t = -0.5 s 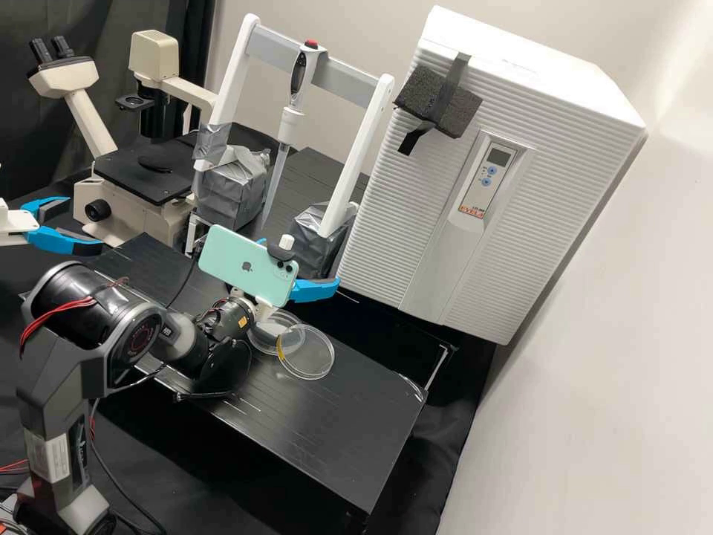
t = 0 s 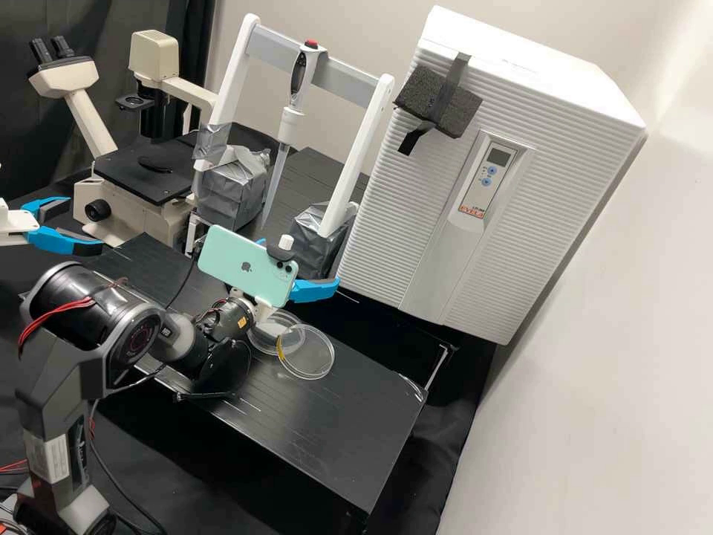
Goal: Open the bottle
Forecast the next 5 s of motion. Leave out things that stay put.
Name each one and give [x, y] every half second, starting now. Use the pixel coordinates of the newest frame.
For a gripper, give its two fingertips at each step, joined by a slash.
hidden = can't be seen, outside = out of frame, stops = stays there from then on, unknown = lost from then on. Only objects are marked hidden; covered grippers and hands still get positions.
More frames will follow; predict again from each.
white bottle cap: hidden hidden [242, 259] [242, 259] [242, 259] [242, 259] [242, 259] [242, 257] [241, 255] [241, 255] [239, 243]
robot's right gripper: [339, 285]/[254, 238] [298, 263]/[203, 223] [270, 258]/[219, 239] [261, 247]/[232, 237] [260, 248]/[231, 238] [258, 248]/[229, 238] [257, 247]/[228, 237] [259, 234]/[229, 224] [234, 254]/[202, 245] [220, 265]/[188, 257] [220, 268]/[188, 260]

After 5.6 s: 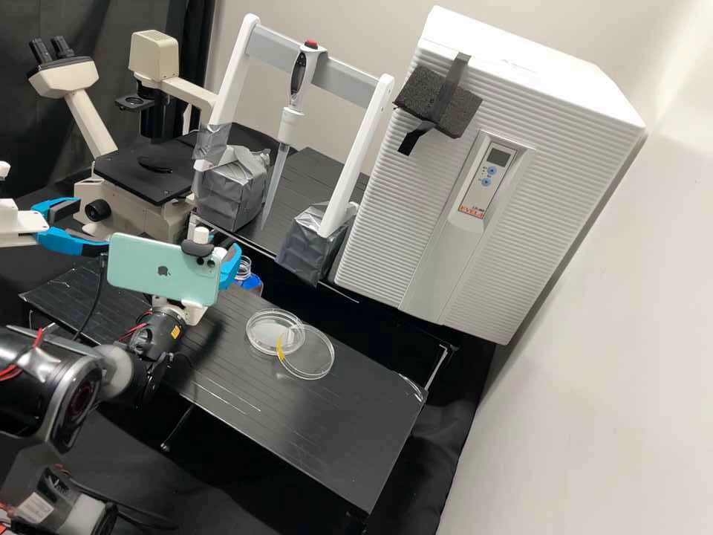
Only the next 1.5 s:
robot's right gripper: [237, 247]/[204, 238] [221, 264]/[189, 256] [218, 267]/[186, 259] [259, 286]/[158, 260]

